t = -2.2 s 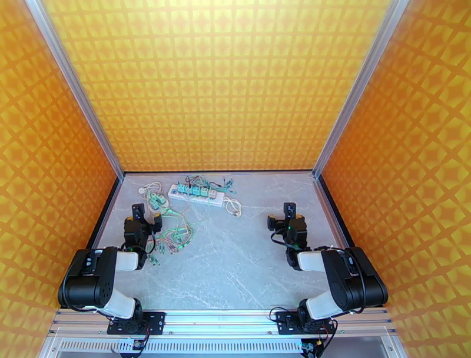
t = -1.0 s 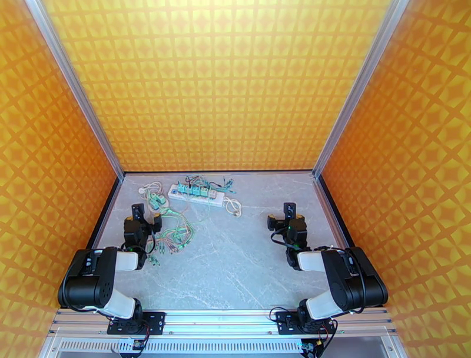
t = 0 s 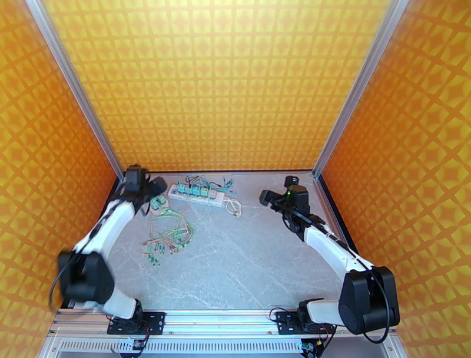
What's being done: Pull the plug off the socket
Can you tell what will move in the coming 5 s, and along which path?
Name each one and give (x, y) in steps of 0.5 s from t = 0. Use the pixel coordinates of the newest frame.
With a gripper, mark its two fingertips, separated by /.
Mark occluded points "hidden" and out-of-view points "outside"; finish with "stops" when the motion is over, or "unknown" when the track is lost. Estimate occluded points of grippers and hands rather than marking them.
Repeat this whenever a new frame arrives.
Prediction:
white power strip: (196, 196) (196, 196) (196, 196) (204, 201) (225, 215) (233, 224) (233, 224) (230, 223) (226, 222) stops
pink charger plug: (213, 194) (213, 194) (213, 195) (220, 202) (240, 223) (242, 234) (242, 234) (235, 234) (229, 233) (226, 233) (224, 233)
green charger plug: (205, 192) (205, 192) (205, 193) (212, 198) (233, 217) (237, 226) (237, 226) hidden hidden hidden hidden
teal charger plug: (196, 191) (196, 191) (196, 191) (203, 195) (226, 211) (232, 219) (232, 219) hidden hidden hidden hidden
left gripper: (162, 180)/(163, 189) (172, 170)/(173, 177) (176, 182)/(171, 192) (185, 185)/(178, 195) (209, 189)/(203, 199) (209, 178)/(210, 186) (195, 197)/(196, 207) (208, 210)/(209, 220) (221, 224)/(222, 234) (227, 230)/(227, 239) (225, 230)/(225, 238)
right gripper: (264, 192)/(261, 203) (248, 191)/(247, 201) (232, 192)/(230, 201) (231, 207)/(229, 217) (244, 233)/(242, 243) (244, 240)/(243, 252) (251, 226)/(249, 236) (247, 227)/(246, 237) (242, 227)/(242, 238) (238, 225)/(237, 235) (233, 223)/(233, 232)

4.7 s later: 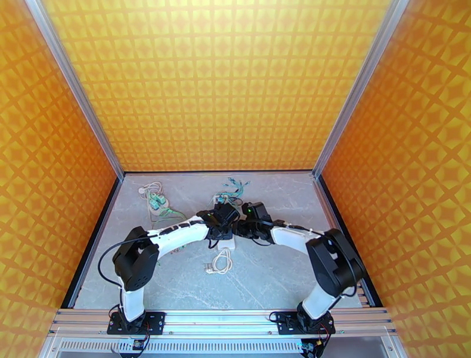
pink charger plug: (226, 233) (223, 233) (223, 233) (223, 232) (221, 231) (211, 239) (201, 254) (201, 258) stops
left gripper: (227, 230)/(227, 239) (224, 230)/(224, 237) (224, 230)/(224, 237) (224, 229)/(224, 236) (222, 227)/(222, 235) (212, 235)/(211, 243) (202, 250)/(200, 259) (203, 253)/(200, 265) (211, 240)/(209, 253) (197, 224)/(199, 236) (198, 217)/(200, 229)
right gripper: (235, 223)/(235, 234) (232, 222)/(231, 231) (232, 222)/(231, 231) (232, 222)/(231, 231) (234, 220)/(233, 230) (235, 211)/(234, 222) (236, 208)/(235, 220) (237, 210)/(236, 222) (234, 214)/(233, 225) (221, 219)/(221, 230) (219, 220)/(220, 231)

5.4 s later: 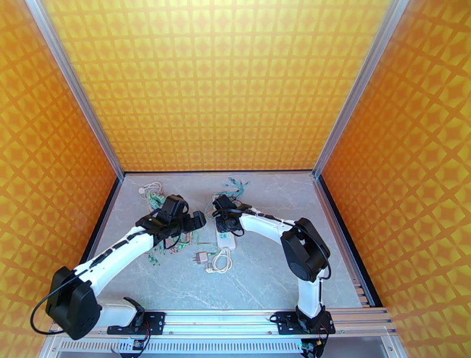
white power strip: (224, 222) (226, 222) (231, 223) (232, 223) (233, 223) (233, 223) (233, 223) (242, 227) (252, 229) stops
green charger plug: (223, 225) (224, 225) (230, 227) (231, 227) (232, 227) (233, 226) (236, 221) (247, 213) (255, 209) (263, 218) (271, 229)
teal charger plug: hidden hidden hidden hidden hidden hidden (231, 218) (241, 222) (251, 223) stops
left gripper: (202, 214)/(204, 225) (210, 216)/(213, 225) (218, 220)/(219, 228) (221, 223)/(223, 230) (224, 225)/(225, 232) (224, 225)/(225, 232) (224, 225)/(226, 232) (225, 217)/(227, 225) (225, 211)/(227, 220) stops
right gripper: (221, 221)/(222, 231) (222, 222)/(223, 230) (229, 223)/(230, 231) (230, 223)/(230, 231) (230, 223)/(231, 231) (231, 222)/(232, 230) (235, 217)/(236, 225) (245, 210)/(247, 218) (254, 206)/(255, 214) (262, 214)/(263, 222) (269, 226)/(271, 234)

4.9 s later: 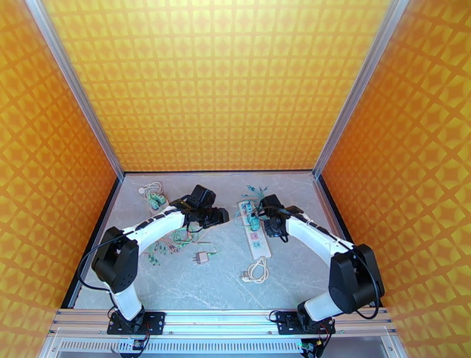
left gripper: (225, 211)/(227, 220) (225, 211)/(227, 220) (228, 210)/(230, 220) (231, 209)/(232, 220) (239, 209)/(241, 220) (247, 209)/(248, 219) (245, 217)/(246, 226) (245, 218)/(246, 226) (249, 212)/(250, 220) (254, 205)/(254, 213) (253, 204)/(253, 213)
right gripper: (269, 225)/(270, 234) (271, 227)/(272, 236) (268, 222)/(268, 232) (264, 216)/(264, 228) (262, 216)/(261, 228) (259, 217)/(258, 229) (256, 218)/(256, 229) (257, 216)/(256, 227) (255, 220)/(255, 232) (253, 229)/(253, 240) (251, 222)/(252, 233)

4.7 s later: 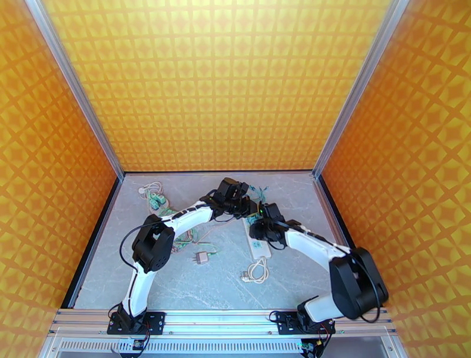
teal charger plug: (254, 224) (254, 224) (254, 222) (251, 224) (249, 225) (248, 225) (248, 224) (254, 223) (265, 228) (271, 233) (273, 235)
left gripper: (255, 204)/(255, 212) (252, 205)/(252, 213) (244, 204)/(245, 213) (236, 218)/(238, 227) (238, 218)/(239, 226) (239, 219)/(239, 227) (239, 220)/(240, 227) (240, 220)/(241, 227) (239, 220)/(240, 227) stops
right gripper: (252, 226)/(252, 237) (251, 219)/(252, 230) (252, 219)/(252, 227) (249, 220)/(250, 228) (248, 221)/(248, 229) (247, 221)/(247, 229) (246, 220)/(247, 229) (252, 219)/(253, 227) (264, 225)/(265, 233) (267, 226)/(267, 235) (264, 221)/(264, 232)

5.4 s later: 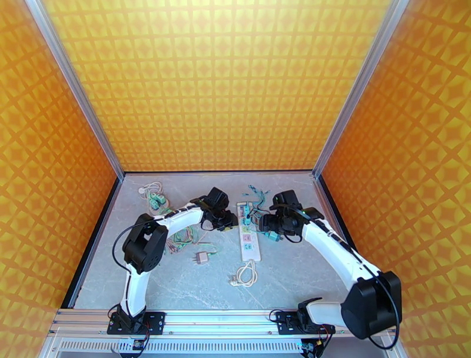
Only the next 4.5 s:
left gripper: (235, 217)/(236, 225) (238, 212)/(238, 222) (246, 215)/(246, 224) (248, 213)/(248, 222) (255, 206)/(253, 216) (254, 211)/(252, 220) (245, 210)/(244, 220) (240, 208)/(239, 218) (234, 202)/(234, 213) (236, 211)/(236, 221)
right gripper: (262, 217)/(261, 230) (262, 211)/(261, 223) (261, 210)/(261, 222) (261, 210)/(260, 222) (262, 212)/(261, 223) (264, 213)/(263, 224) (256, 211)/(255, 223) (248, 212)/(247, 224) stops

